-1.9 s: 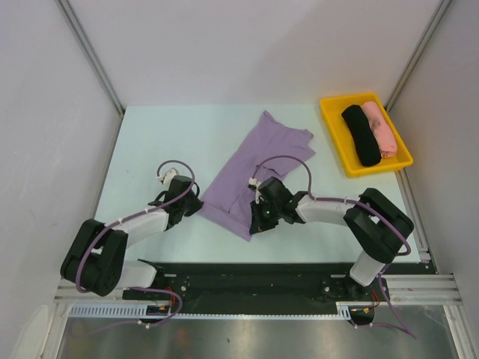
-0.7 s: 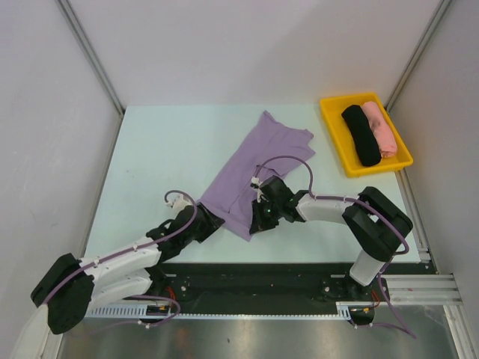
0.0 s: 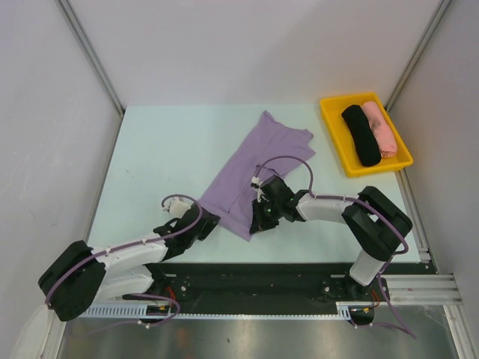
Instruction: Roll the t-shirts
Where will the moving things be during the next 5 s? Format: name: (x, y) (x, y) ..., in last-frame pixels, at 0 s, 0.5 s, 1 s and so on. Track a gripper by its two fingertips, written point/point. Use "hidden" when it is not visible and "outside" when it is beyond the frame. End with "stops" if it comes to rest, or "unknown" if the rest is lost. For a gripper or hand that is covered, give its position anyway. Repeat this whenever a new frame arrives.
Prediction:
robot's left gripper: (212, 225)/(218, 217) (213, 223)/(219, 215) (213, 223)/(220, 215) (213, 223)/(221, 215) (212, 223)/(221, 215) (209, 223)/(221, 212) (204, 217)/(217, 203) (203, 216)/(215, 204) (206, 211)/(219, 199) (216, 205)/(220, 202) (226, 204)/(228, 203)
robot's right gripper: (252, 232)/(252, 232) (255, 228)/(258, 226) (239, 233)/(247, 225) (231, 244)/(239, 229) (228, 237)/(234, 223) (234, 228)/(235, 225) (234, 226)/(236, 224) (237, 222)/(239, 221) (241, 219)/(243, 218) (240, 215)/(242, 215) (242, 213)/(244, 214)

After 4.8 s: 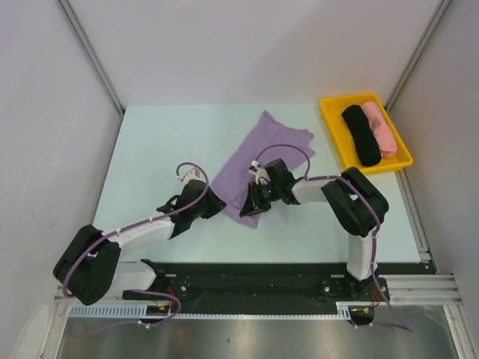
robot's left gripper: (223, 205)/(225, 204) (229, 200)/(231, 199) (231, 198)/(233, 197) (231, 197)/(233, 196) (232, 197)/(234, 196) (223, 191)/(235, 183) (210, 194)/(218, 186) (206, 221)/(214, 214) (208, 220)/(219, 211) (198, 207)/(208, 197) (191, 205)/(200, 194)
robot's right gripper: (241, 214)/(243, 214) (242, 209)/(249, 210) (236, 206)/(246, 200) (236, 225)/(245, 212) (243, 217)/(251, 205) (247, 210)/(251, 206) (243, 213)/(246, 210) (236, 229)/(238, 227) (240, 223)/(244, 221) (232, 219)/(241, 211) (234, 220)/(243, 208)

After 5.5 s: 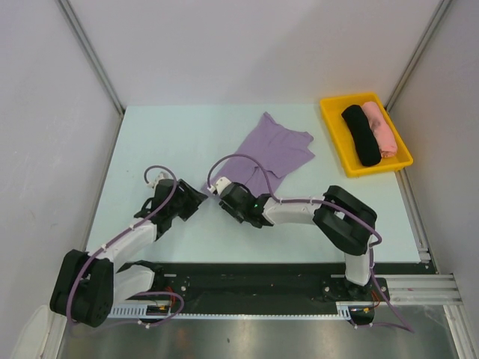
purple t-shirt: (259, 167) (252, 177) (246, 185) (245, 185) (247, 184) stops
robot's left gripper: (197, 207)/(206, 196) (193, 210)/(201, 200) (198, 221)/(204, 216) (207, 220)/(211, 217) (209, 215)/(213, 212) (210, 215)/(214, 211) (210, 213)/(214, 210) (211, 212)/(214, 209) (211, 212)/(215, 208) stops
robot's right gripper: (237, 212)/(242, 206) (226, 225)/(227, 223) (221, 232)/(223, 231) (222, 231)/(223, 231) (222, 226)/(229, 223) (226, 232)/(238, 224) (233, 234)/(239, 230) (238, 237)/(241, 236) (242, 234)/(256, 228) (233, 227)/(244, 218) (222, 229)/(232, 217)

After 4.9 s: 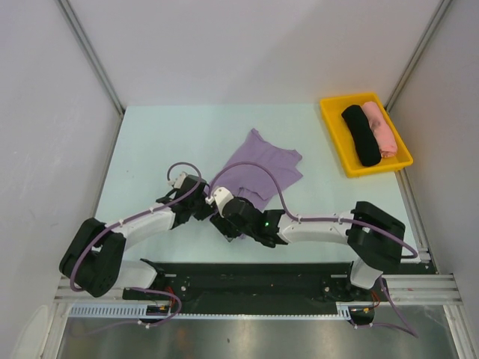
purple t-shirt: (249, 182) (249, 182) (250, 181) (250, 180) (249, 180) (249, 181) (248, 183) (239, 194) stops
robot's left gripper: (213, 210)/(217, 206) (215, 207)/(219, 204) (204, 200)/(214, 190) (201, 214)/(212, 204) (207, 215)/(216, 206) (210, 213)/(220, 203) (215, 209)/(216, 209) (204, 224)/(205, 223) (204, 226)/(205, 225) (198, 227)/(206, 219) (199, 216)/(204, 211)
robot's right gripper: (221, 228)/(232, 216) (225, 229)/(235, 217) (226, 230)/(236, 217) (231, 221)/(235, 217) (229, 221)/(231, 219) (228, 222)/(231, 220) (225, 226)/(231, 221) (215, 244)/(227, 226) (220, 251)/(229, 234) (224, 240)/(226, 236) (227, 231)/(229, 229)

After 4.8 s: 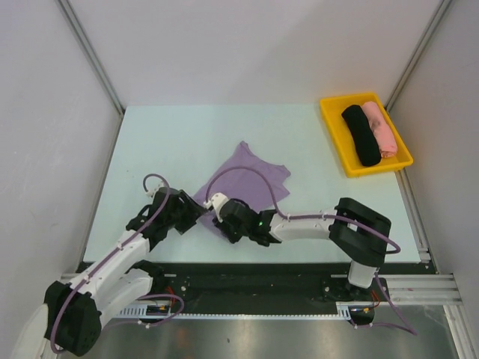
purple t-shirt: (240, 191) (240, 190) (241, 190) (242, 189) (242, 188) (244, 186) (245, 184) (246, 183) (247, 182) stops
robot's left gripper: (195, 221)/(206, 211) (205, 211)/(207, 210) (212, 209)/(212, 208) (215, 208)/(215, 208) (215, 206)/(217, 205) (203, 194)/(211, 187) (216, 201)/(219, 199) (223, 200)/(226, 198) (225, 197)/(228, 195) (228, 194)/(231, 191) (217, 190)/(227, 183)
robot's right gripper: (224, 234)/(226, 231) (229, 230)/(231, 229) (229, 230)/(236, 226) (222, 236)/(234, 223) (230, 236)/(238, 223) (233, 226)/(238, 222) (235, 220)/(238, 220) (237, 216)/(244, 216) (231, 218)/(244, 209) (232, 222)/(244, 209) (232, 217)/(245, 205)

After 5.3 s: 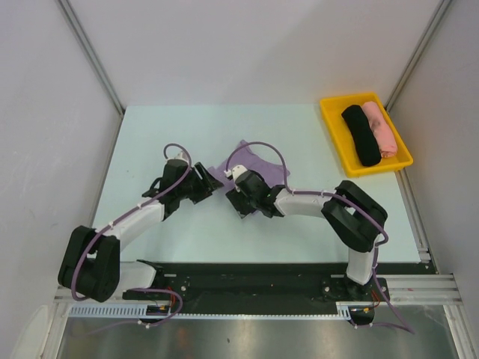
purple t-shirt: (249, 178) (249, 178) (240, 190) (235, 197) stops
robot's left gripper: (212, 193)/(222, 185) (214, 199)/(224, 191) (209, 204)/(219, 196) (209, 206)/(213, 202) (214, 208)/(219, 204) (216, 205)/(221, 201) (218, 201)/(223, 197) (223, 196)/(228, 192) (225, 194)/(231, 190) (211, 181)/(221, 171) (210, 200)/(217, 194)
robot's right gripper: (238, 209)/(251, 199) (241, 208)/(250, 201) (232, 218)/(236, 215) (229, 228)/(231, 226) (225, 230)/(235, 224) (248, 201)/(260, 197) (257, 204)/(267, 201) (234, 219)/(244, 208) (234, 225)/(245, 210) (237, 220)/(245, 211) (235, 217)/(240, 214)

